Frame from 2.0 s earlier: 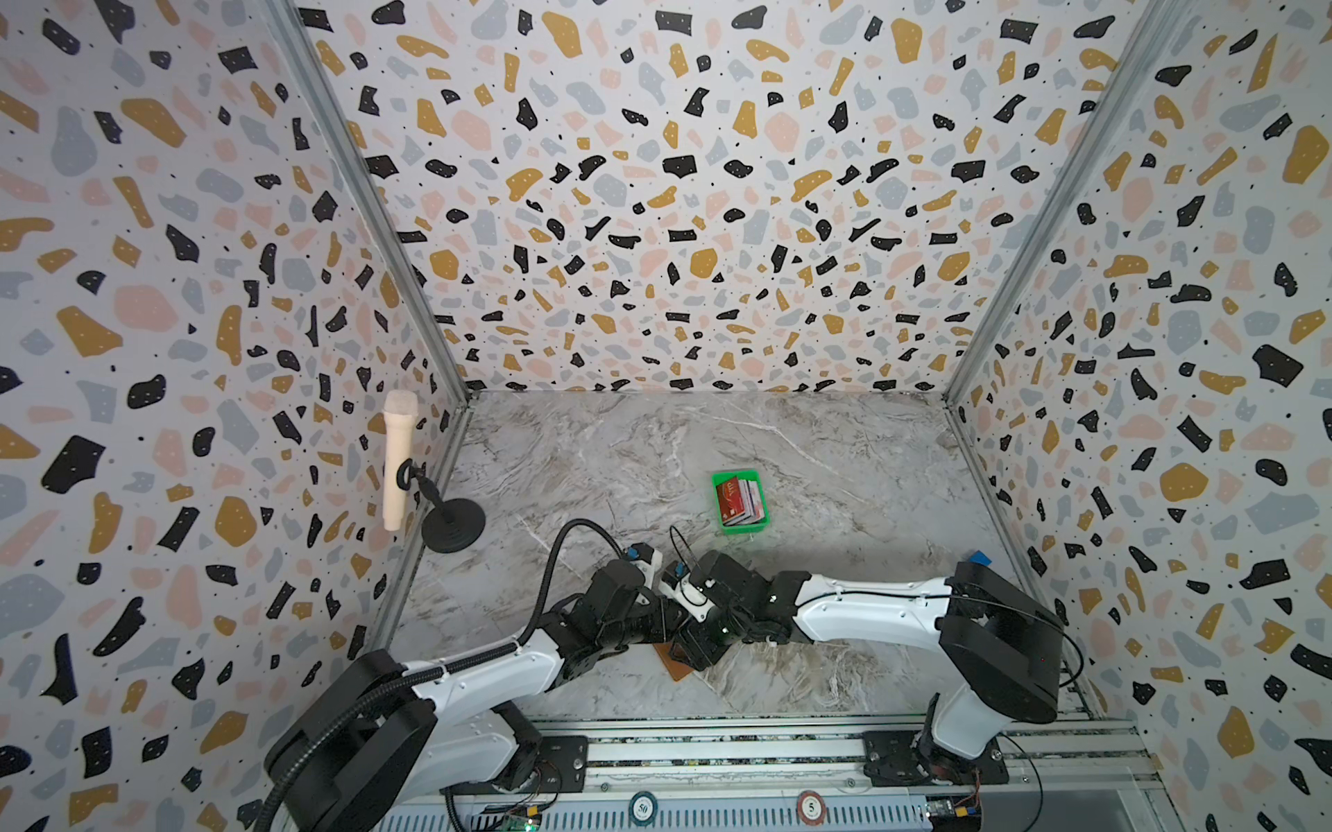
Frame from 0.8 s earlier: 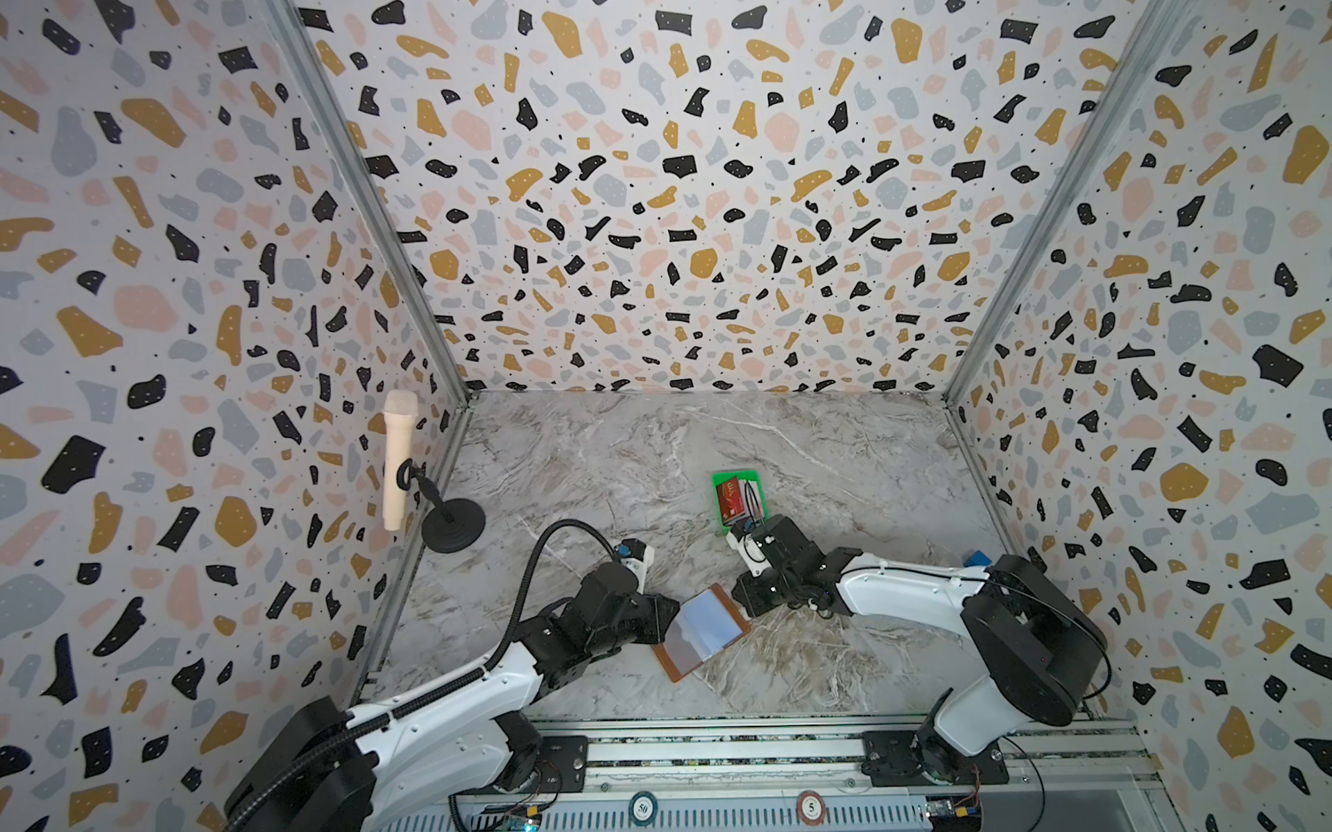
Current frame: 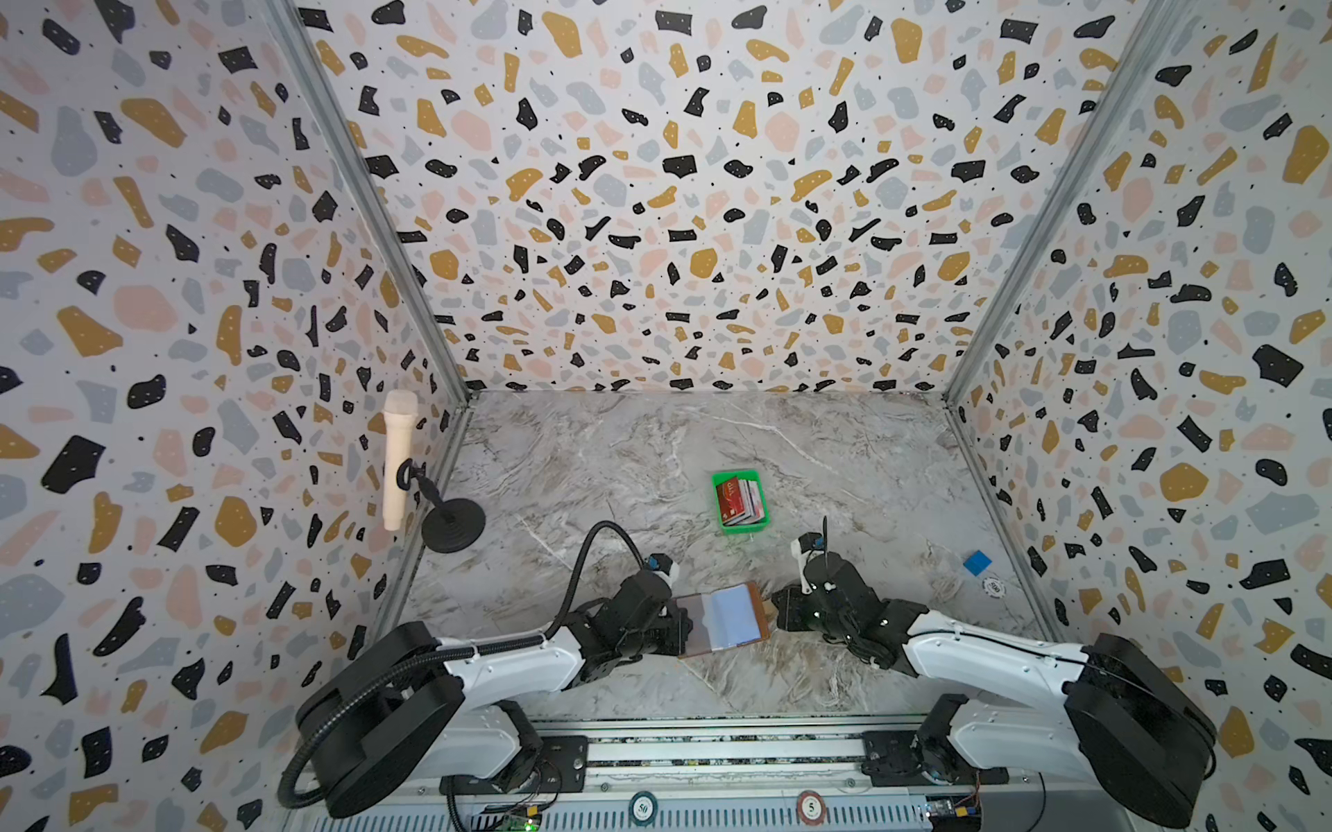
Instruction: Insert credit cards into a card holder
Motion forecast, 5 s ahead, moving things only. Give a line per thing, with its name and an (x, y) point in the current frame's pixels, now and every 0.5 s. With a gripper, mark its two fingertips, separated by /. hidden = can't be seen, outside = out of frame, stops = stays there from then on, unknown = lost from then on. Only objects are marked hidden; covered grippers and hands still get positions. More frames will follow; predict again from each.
robot's left gripper: (688, 625)/(691, 625) (688, 617)/(688, 617) (697, 614)/(698, 614) (693, 610)/(694, 610) (691, 595)/(700, 595) (685, 589)/(698, 589) (676, 597)/(689, 596) stops
robot's right gripper: (774, 597)/(775, 597) (778, 595)/(779, 595) (778, 595)/(779, 596) (783, 590)/(792, 592) (776, 561)/(801, 562) (736, 509)/(764, 504) (730, 500)/(766, 490) (735, 490)/(774, 479) (734, 500)/(776, 492) (743, 501)/(779, 491) (755, 492)/(795, 478)

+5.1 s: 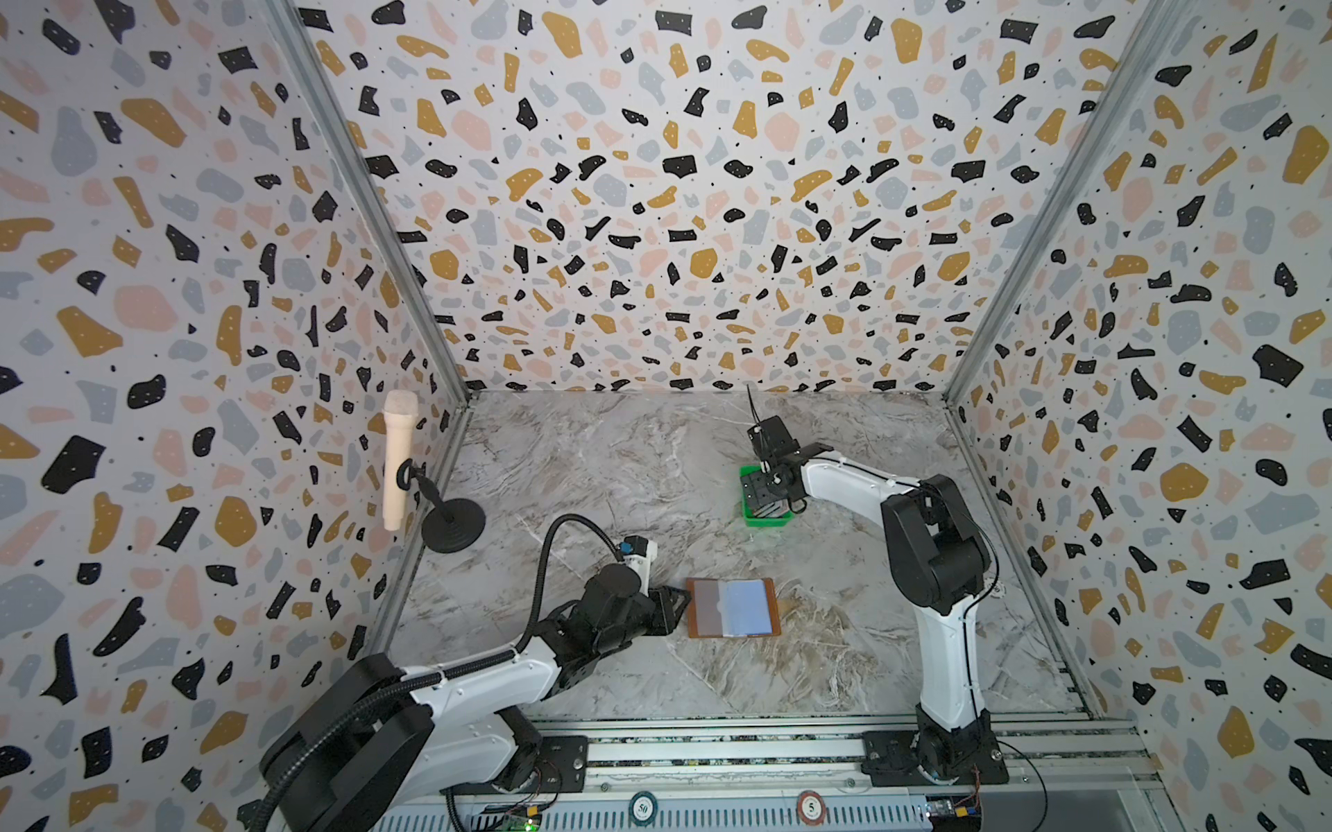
green card tray: (766, 495) (763, 498) (767, 499) (776, 499) (783, 499) (787, 498) (766, 503) (745, 509) (733, 513) (722, 516) (722, 516)
robot's left gripper: (677, 596)/(689, 595) (676, 595)/(689, 594) (676, 592)/(689, 592) (673, 593)/(686, 593) (669, 598)/(682, 598) (669, 597)/(682, 597) (673, 569)/(688, 567) (692, 512)/(706, 508) (689, 494)/(701, 489) (677, 492)/(689, 486) (679, 500)/(687, 495)
robot's right gripper: (755, 491)/(796, 478) (758, 494)/(779, 488) (748, 496)/(784, 483) (762, 492)/(800, 478) (785, 483)/(821, 471) (777, 496)/(815, 490) (768, 503)/(786, 500) (733, 508)/(750, 505) (716, 511)/(732, 508) stops

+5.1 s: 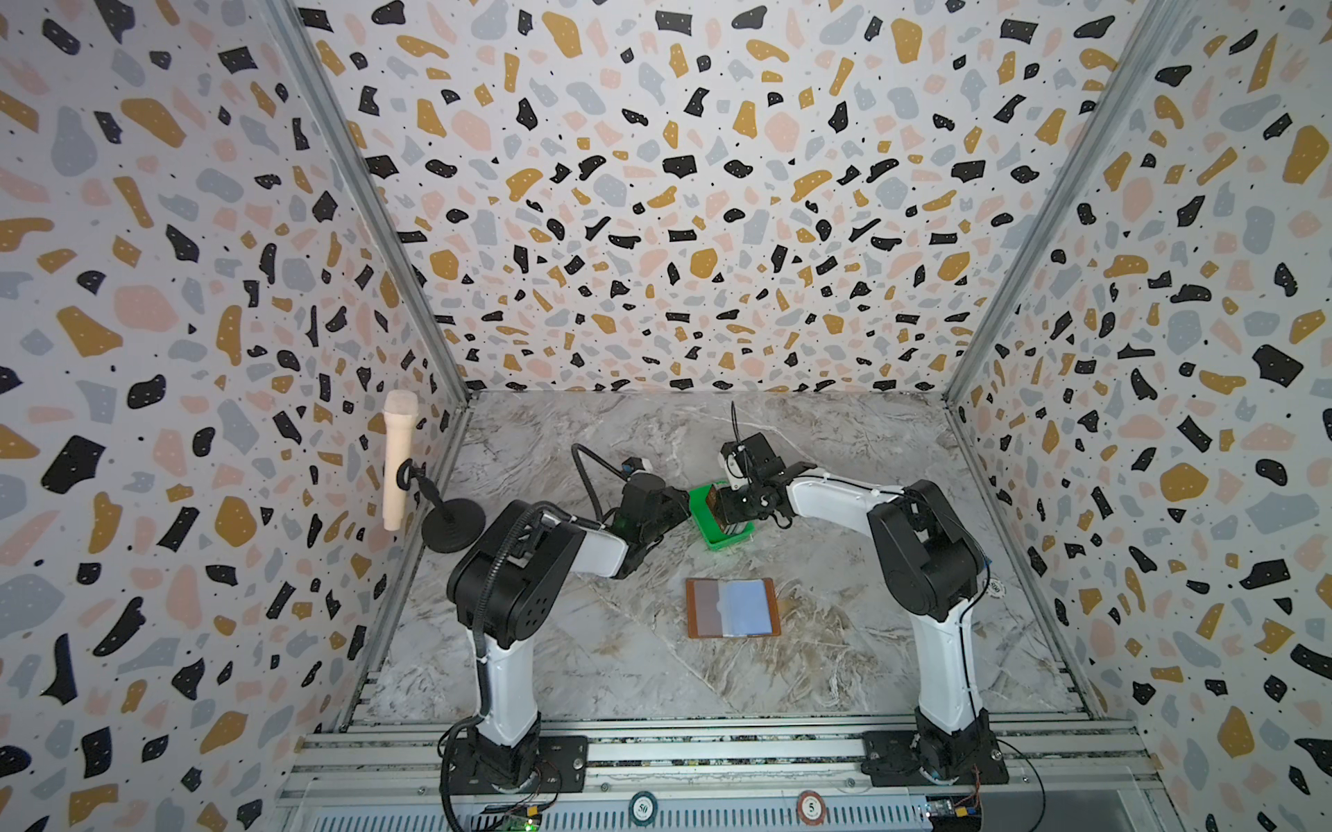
red credit card: (722, 510) (720, 515) (717, 522) (718, 524) (726, 522) (730, 522) (732, 522) (733, 522) (742, 514) (754, 504) (766, 508)
robot's left gripper: (680, 499)/(688, 495) (690, 495)/(690, 495) (690, 499)/(691, 499) (689, 498)/(690, 498) (689, 498)/(689, 498) (690, 499)/(690, 498) (691, 499)/(691, 499) (691, 499)/(691, 499) (694, 496)/(695, 496) (709, 478)/(714, 475) (700, 464)/(709, 459)
robot's right gripper: (713, 512)/(730, 508) (710, 513)/(730, 509) (705, 506)/(740, 498) (707, 509)/(742, 500) (715, 517)/(751, 506) (725, 506)/(761, 493) (726, 507)/(752, 497) (731, 501)/(744, 496) (733, 493)/(734, 493) (745, 466)/(746, 466) (759, 479)/(759, 479)

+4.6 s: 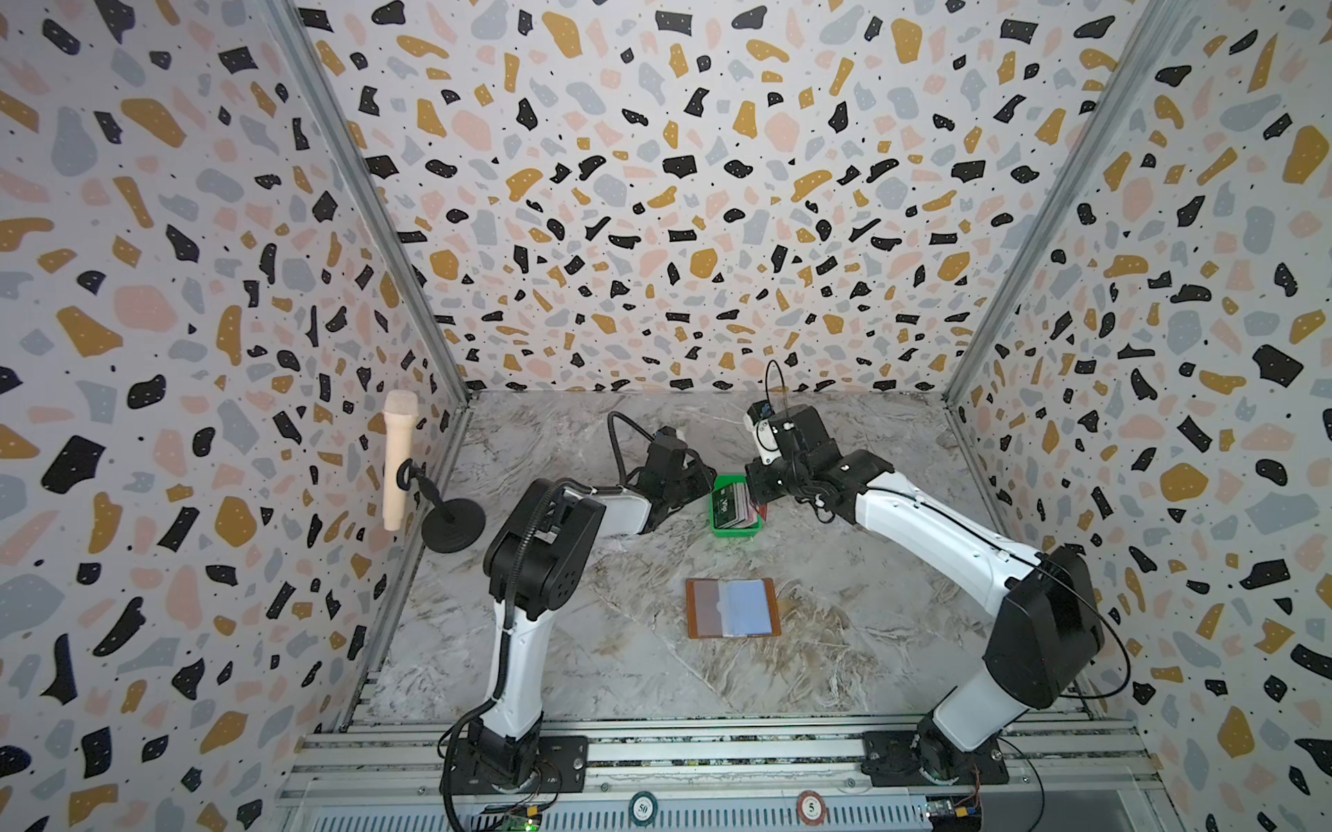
red credit card: (758, 501) (761, 511) (743, 523) (731, 535) (722, 543) (710, 542) (700, 541) (700, 539) (701, 538) (705, 539) (720, 551)
robot's left gripper: (710, 477)/(717, 473) (701, 464)/(709, 460) (722, 514)/(730, 515) (709, 526)/(719, 531) (716, 538)/(716, 538) (698, 542)/(699, 542) (692, 540)/(692, 540) stops
robot's right gripper: (750, 471)/(751, 471) (758, 479)/(758, 479) (726, 499)/(726, 498) (717, 508)/(717, 508) (708, 517)/(708, 516) (745, 520)/(753, 509) (730, 546)/(733, 534) (718, 550)/(719, 542) (716, 542)/(716, 537) stops

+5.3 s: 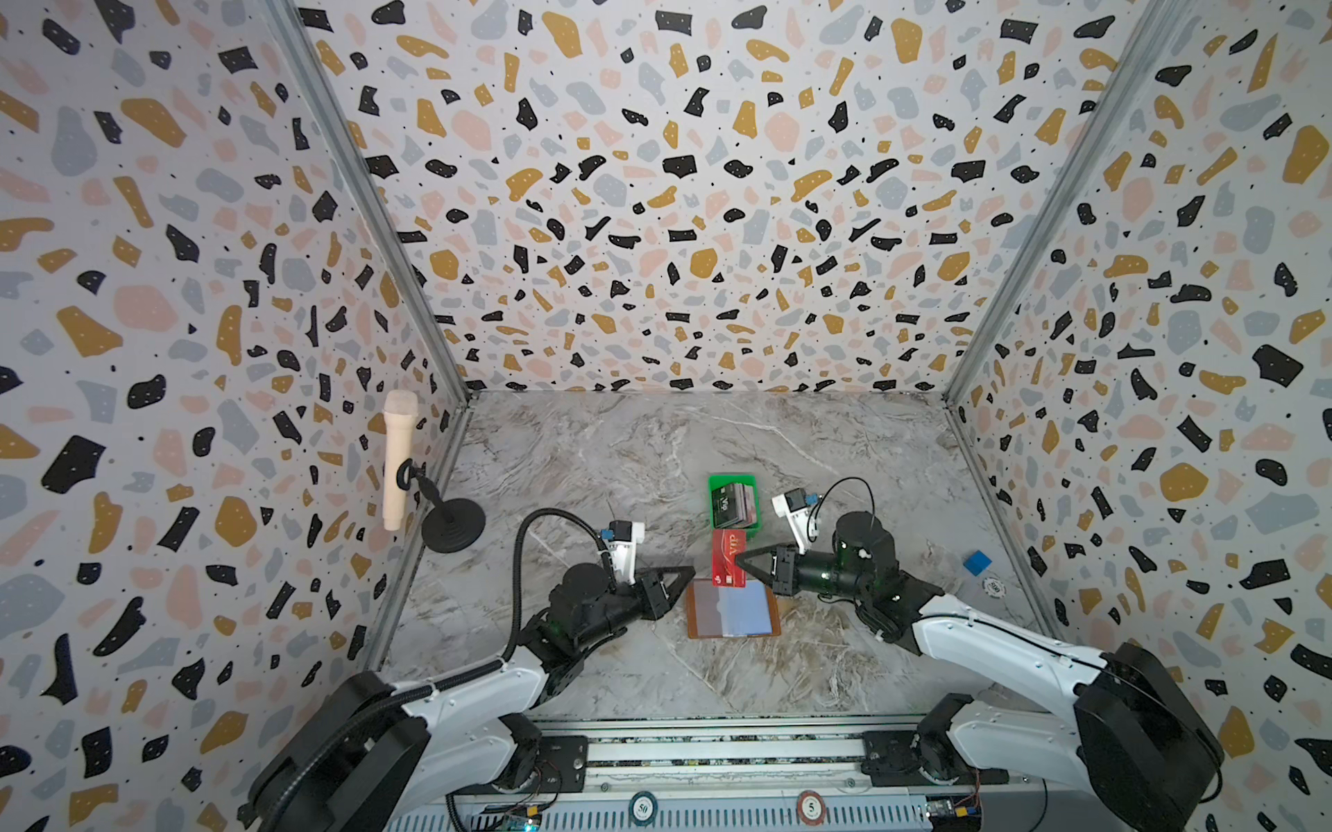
red credit card: (728, 557) (739, 587) (741, 591) (740, 591) (739, 591) (735, 592) (735, 593) (735, 603) (734, 607) stops
robot's left gripper: (686, 571)/(693, 571) (696, 598)/(697, 598) (692, 609)/(693, 609) stops
robot's right gripper: (736, 560)/(736, 560) (745, 589)/(746, 589) (747, 593)/(747, 593) (746, 593)/(746, 593) (745, 591)/(745, 591) (742, 596)/(742, 596) (741, 595)/(741, 595) (742, 604)/(742, 604) (740, 609)/(740, 609) stops

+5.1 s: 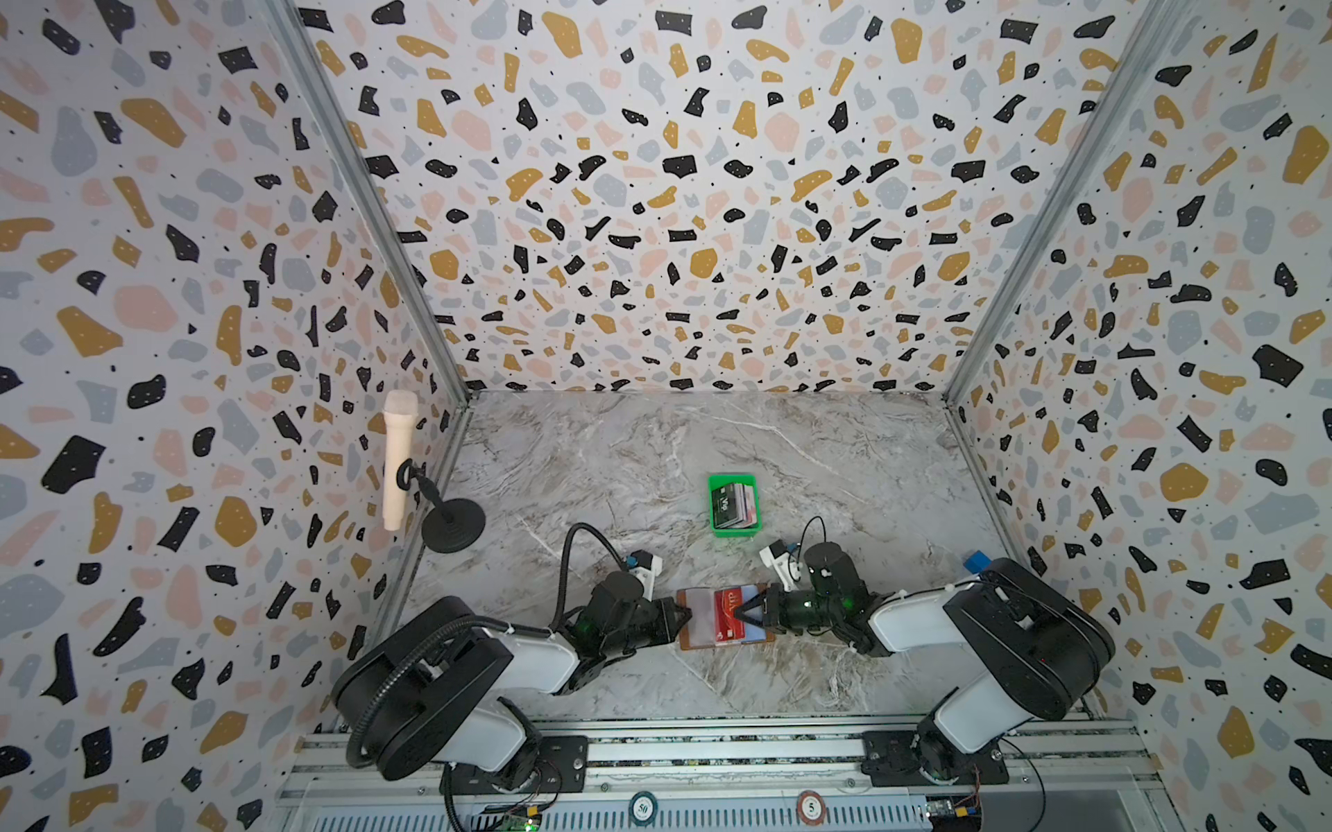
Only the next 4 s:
robot's right gripper: (735, 614)/(735, 614) (729, 615)/(730, 615) (728, 615)/(729, 615) (728, 615)/(728, 615) (727, 614)/(727, 614) (719, 614)/(721, 615) (707, 609)/(729, 607) (737, 599)/(737, 599) (715, 613)/(716, 613)

